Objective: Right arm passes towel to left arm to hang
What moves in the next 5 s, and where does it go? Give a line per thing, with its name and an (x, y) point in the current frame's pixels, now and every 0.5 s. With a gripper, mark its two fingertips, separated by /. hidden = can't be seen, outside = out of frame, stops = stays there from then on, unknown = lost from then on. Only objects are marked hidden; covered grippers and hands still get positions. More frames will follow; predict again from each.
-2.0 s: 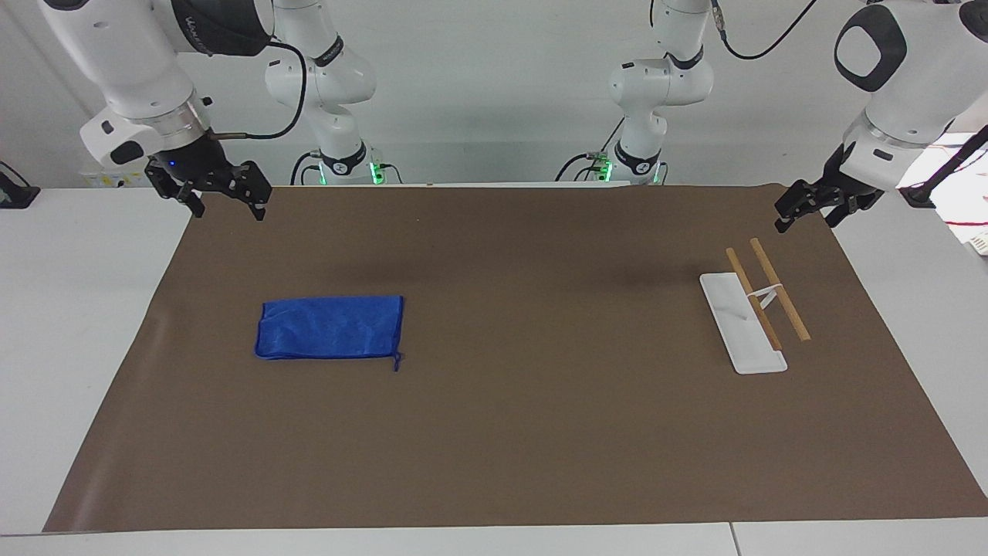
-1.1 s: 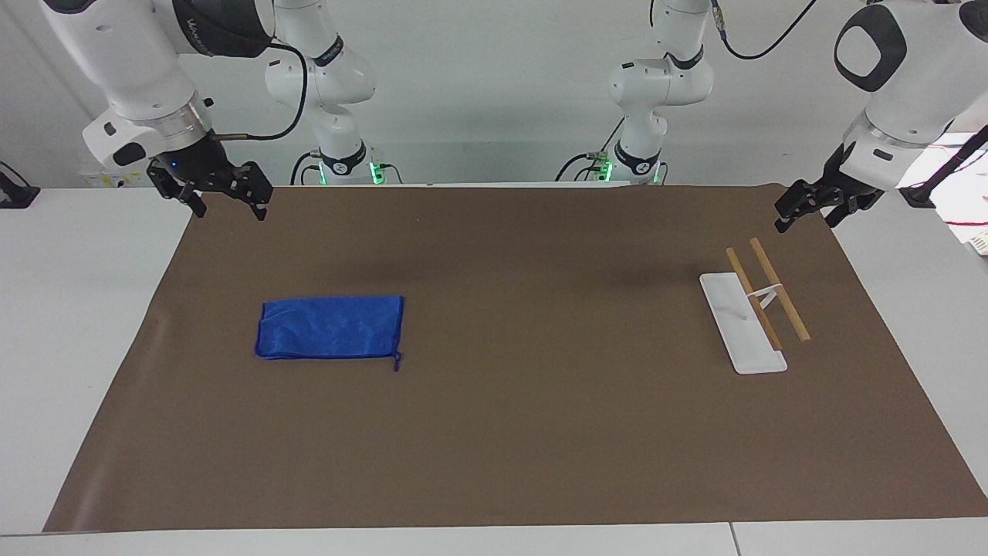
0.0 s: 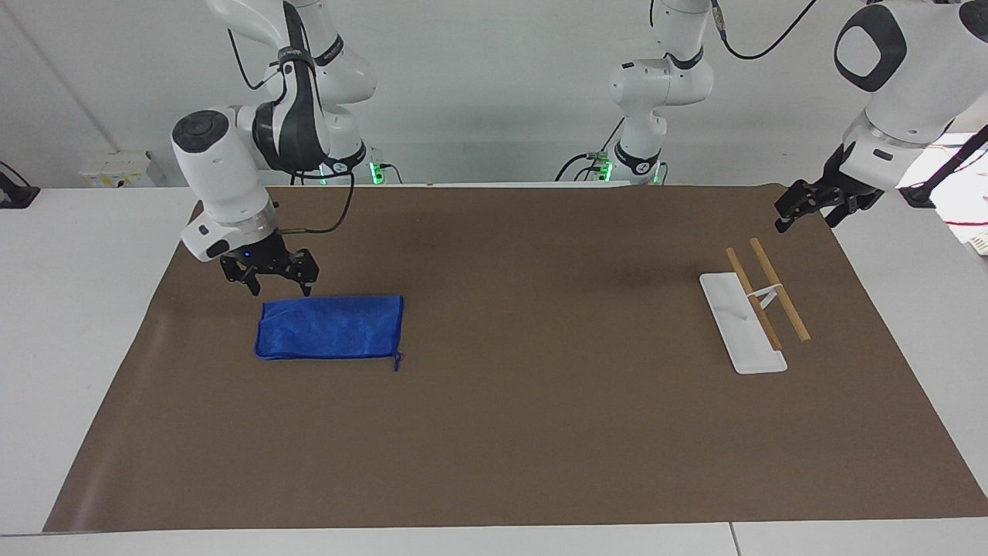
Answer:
blue towel: (330, 327) (330, 327) (330, 327) (331, 327) (333, 327) (343, 322) (369, 310) (455, 305) (545, 292) (592, 278) (601, 272)
robot's left gripper: (783, 228)/(830, 223) (783, 228)/(830, 223) (783, 228)/(830, 223) (783, 228)/(830, 223) (783, 228)/(830, 223) (783, 228)/(830, 223) (783, 228)/(830, 223) (783, 228)/(830, 223) (781, 228)/(828, 223) (754, 225)/(803, 222) (702, 241)/(728, 222)
robot's right gripper: (257, 291)/(305, 292) (271, 307)/(316, 306) (283, 321)/(326, 318) (289, 328)/(329, 324) (304, 330)/(316, 328) (313, 322)/(316, 321) (345, 297)/(348, 297) (443, 293)/(446, 294) (533, 281)/(534, 281) (578, 264)/(579, 265) (590, 257)/(591, 258)

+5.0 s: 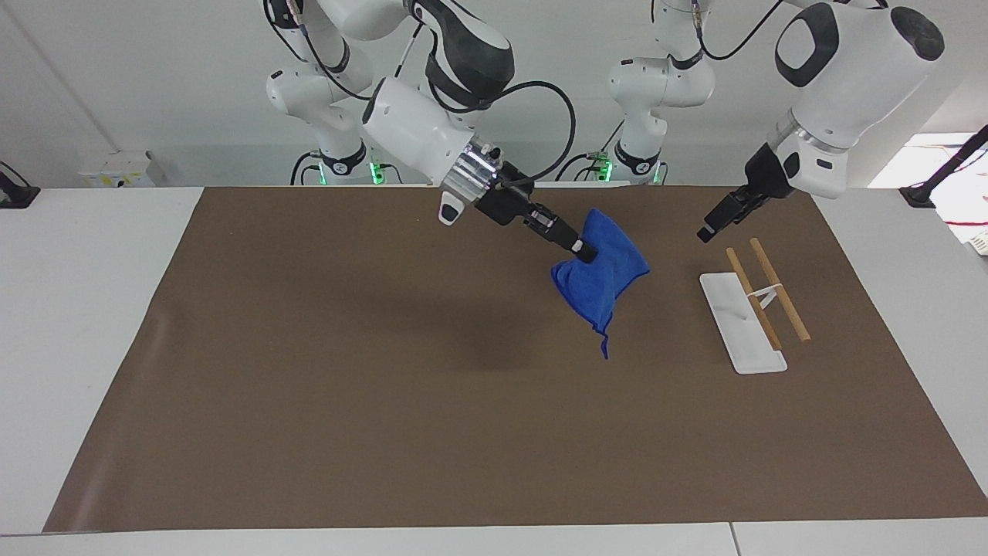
blue towel: (601, 272) (605, 269) (604, 270) (602, 271) (613, 287) (641, 311) (690, 313) (762, 311) (773, 301) stops
robot's left gripper: (706, 238)/(734, 221) (662, 273)/(659, 240) (640, 303)/(622, 267) (625, 314)/(613, 292) (631, 304)/(631, 303) (677, 303)/(676, 303) (719, 309)/(718, 308) (796, 302)/(796, 301) (831, 290)/(830, 289) (843, 280)/(842, 280) (842, 287)/(841, 287)
robot's right gripper: (590, 257)/(591, 258) (596, 255)/(597, 255) (596, 257)/(597, 257) (595, 258)/(597, 259) (592, 260)/(594, 261) (524, 296)/(551, 295) (386, 347)/(430, 346) (269, 313)/(319, 314) (188, 224)/(246, 228) (195, 209)/(253, 213) (201, 199)/(259, 202)

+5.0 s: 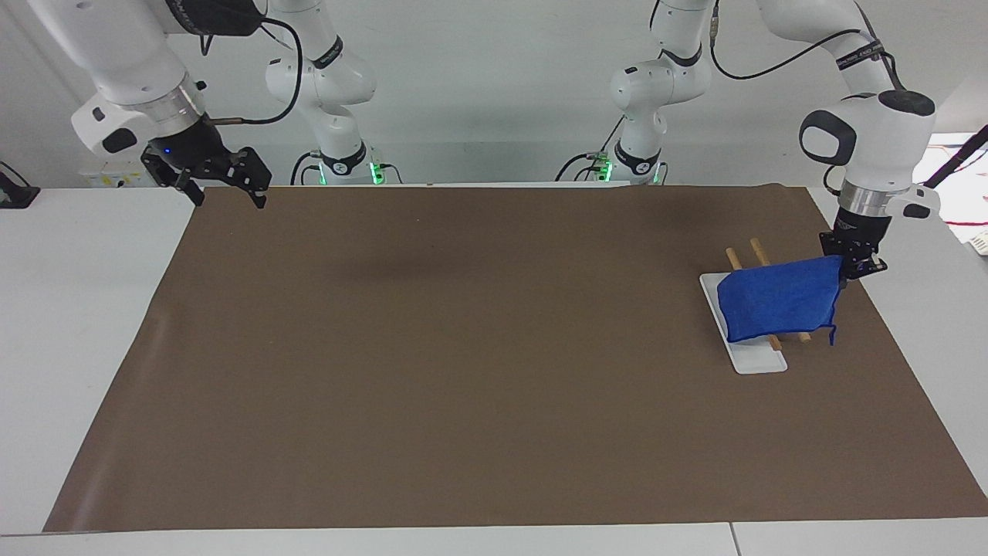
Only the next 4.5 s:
blue towel: (780, 300) (766, 306) stops
robot's left gripper: (841, 287)/(841, 287) (857, 291)/(842, 280) (882, 294)/(852, 265) (828, 309)/(824, 280) (781, 295)/(807, 272) (762, 254)/(805, 243) (748, 225)/(796, 221) (756, 232)/(805, 229) stops

